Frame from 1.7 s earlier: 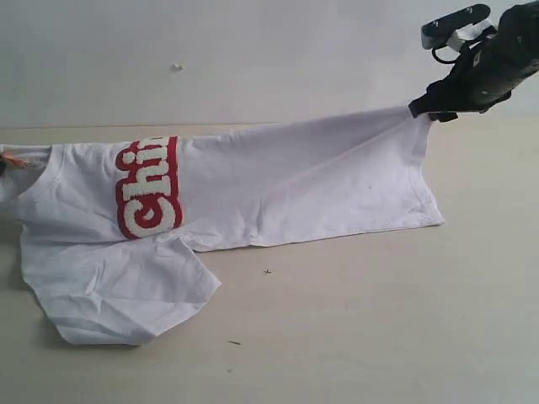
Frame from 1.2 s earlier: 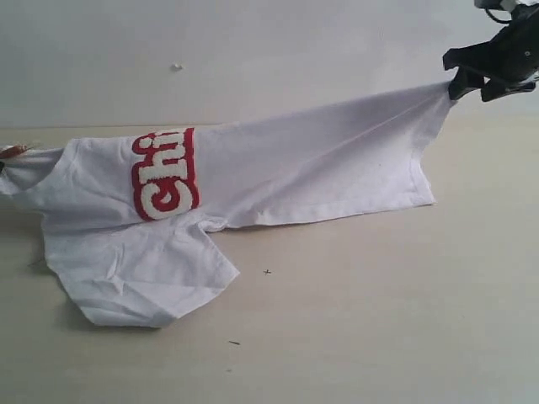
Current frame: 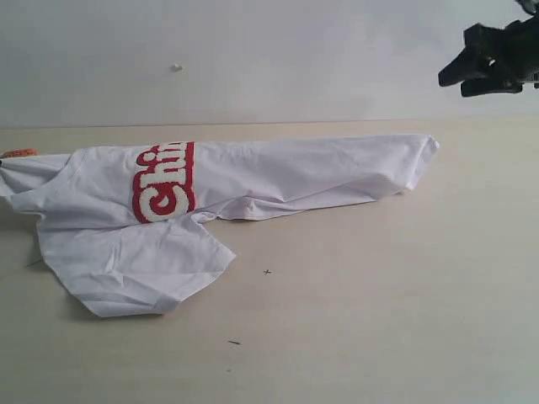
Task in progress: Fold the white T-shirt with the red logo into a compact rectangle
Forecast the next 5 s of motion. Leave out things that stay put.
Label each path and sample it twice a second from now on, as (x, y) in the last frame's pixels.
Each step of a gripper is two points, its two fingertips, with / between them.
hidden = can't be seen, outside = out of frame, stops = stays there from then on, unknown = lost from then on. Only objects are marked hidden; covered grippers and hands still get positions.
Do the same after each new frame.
white T-shirt with red logo: (192, 204) (187, 202) (177, 202) (172, 205) (175, 209) (168, 220) (156, 249) (153, 274) (154, 273) (165, 263) (191, 247)
robot's left gripper: outside outside/(15, 135) outside outside (118, 184)/(129, 193) (131, 274)/(132, 275) (60, 374)/(61, 375) (74, 217)/(74, 217) (103, 221)/(103, 222) (108, 230)/(108, 230) (126, 215)/(126, 215)
robot's right gripper: (435, 83)/(459, 93) (409, 139)/(413, 138) (409, 177)/(411, 177) (406, 159)/(408, 159) (406, 158)/(408, 158) (397, 155)/(399, 155) (397, 133)/(400, 133) (390, 168)/(419, 167) (378, 200)/(392, 189) (374, 136)/(375, 135) (364, 73)/(365, 72)

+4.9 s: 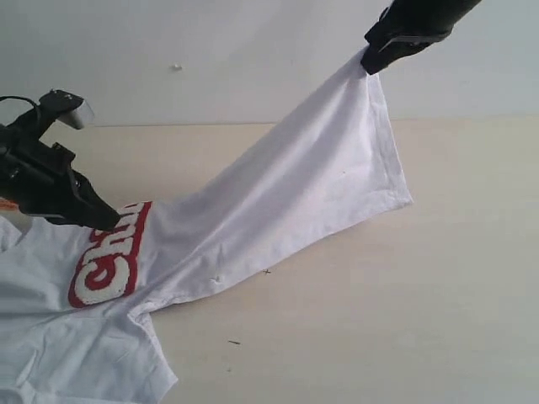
white T-shirt with red logo: (194, 244) (179, 258) (163, 271) (164, 270) (165, 270) (165, 269) (166, 268) (167, 268) (169, 269) (174, 272) (177, 274)
robot's left gripper: (114, 224)/(115, 224) (229, 203)/(229, 203) (202, 177)/(203, 177) (177, 247)/(177, 247) (130, 229)/(130, 229) (111, 220)/(111, 220) (112, 224)/(112, 224) (114, 237)/(114, 237) (115, 236)/(115, 236) (71, 229)/(71, 229) (69, 228)/(70, 228)
robot's right gripper: (365, 67)/(366, 67) (391, 107)/(392, 106) (393, 146)/(420, 129) (380, 108)/(411, 98) (385, 174)/(385, 174) (386, 214)/(386, 214) (401, 215)/(401, 215) (392, 205)/(392, 205) (391, 206)/(391, 206) (422, 249)/(423, 249) (418, 200)/(418, 200)

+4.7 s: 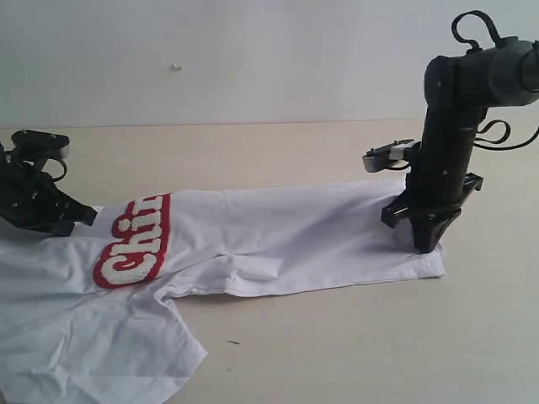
white T-shirt with red logo: (177, 274) (177, 274) (177, 274) (180, 272) (185, 267) (184, 268) (184, 268) (184, 268) (182, 271) (189, 280) (194, 285)
robot's left gripper: (69, 228)/(70, 228) (70, 230)/(71, 230) (104, 220)/(104, 220) (105, 225)/(106, 225) (106, 225)/(106, 225) (106, 225)/(106, 225) (106, 226)/(106, 226) (116, 215)/(117, 215) (117, 215)/(118, 215) (124, 211)/(124, 211) (129, 210)/(130, 211)
robot's right gripper: (422, 248)/(422, 248) (417, 190)/(417, 190) (410, 197)/(442, 182) (407, 198)/(410, 196) (400, 135)/(401, 135) (380, 132)/(414, 115) (438, 158)/(473, 154) (421, 203)/(456, 205) (412, 231)/(423, 231) (437, 234)/(438, 234) (447, 273)/(480, 272)

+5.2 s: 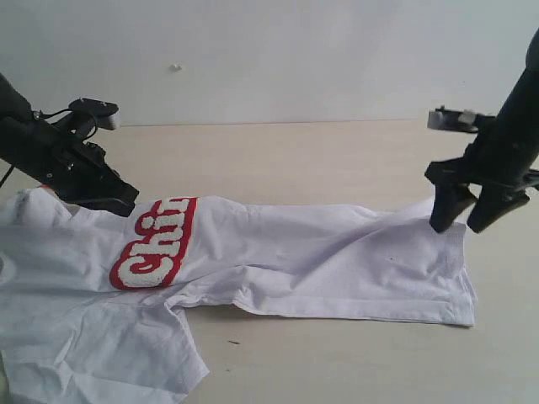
white T-shirt with red logo: (194, 286) (194, 286) (195, 284) (197, 281) (197, 279) (197, 280) (197, 280) (199, 278) (199, 276) (207, 274) (214, 272)
robot's left gripper: (130, 211)/(130, 211) (131, 213)/(131, 213) (131, 212)/(131, 212) (131, 211)/(131, 211) (131, 211)/(131, 211) (154, 235)/(155, 235) (211, 232)/(211, 232) (185, 213)/(185, 213) (204, 214)/(205, 214) (148, 268)/(148, 269) (127, 248)/(128, 248)
robot's right gripper: (431, 228)/(468, 229) (429, 218)/(470, 219) (439, 202)/(441, 202) (435, 165)/(445, 164) (417, 169)/(418, 169) (419, 251)/(420, 251) (446, 286)/(447, 286) (457, 290)/(457, 290) (424, 192)/(424, 192) (423, 205)/(423, 205) (420, 190)/(420, 190)

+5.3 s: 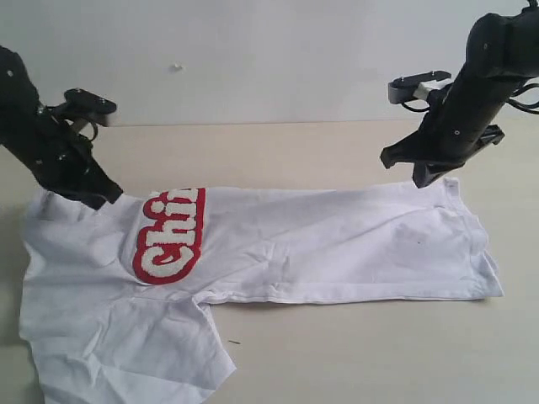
white T-shirt with red logo: (219, 271) (207, 269) (196, 266) (199, 266) (202, 266) (204, 266) (206, 267) (211, 268) stops
robot's left gripper: (99, 203)/(99, 203) (76, 241)/(76, 241) (37, 237)/(38, 237) (31, 221)/(32, 221) (84, 158)/(84, 158) (148, 237)/(148, 237) (111, 310)/(112, 310) (87, 302)/(87, 302) (134, 238)/(134, 238) (141, 318)/(145, 335) (140, 401)/outside
robot's right gripper: (417, 185)/(418, 185) (422, 205)/(422, 205) (434, 233)/(435, 233) (444, 229)/(444, 229) (445, 184)/(445, 184) (432, 230)/(432, 229) (448, 242)/(448, 242) (448, 239)/(448, 239) (452, 194)/(453, 194) (469, 137)/(469, 137) (459, 141)/(459, 140)

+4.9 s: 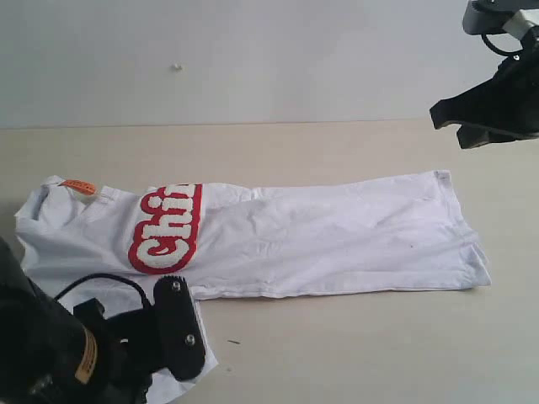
robot's left gripper: (141, 402)/outside (136, 375)/outside (108, 392)/(108, 395) (120, 301)/(120, 304) (163, 189)/(163, 192) (167, 190)/(162, 225) (179, 167)/(178, 201) (124, 204)/(124, 205) (154, 224)/(158, 254) (160, 230)/(160, 231) (154, 203)/(157, 234)
robot's right gripper: (459, 141)/(459, 141) (457, 137)/(458, 137) (457, 136)/(457, 136) (456, 135)/(457, 135) (456, 129)/(456, 129) (456, 127)/(456, 127) (455, 124)/(456, 124) stops

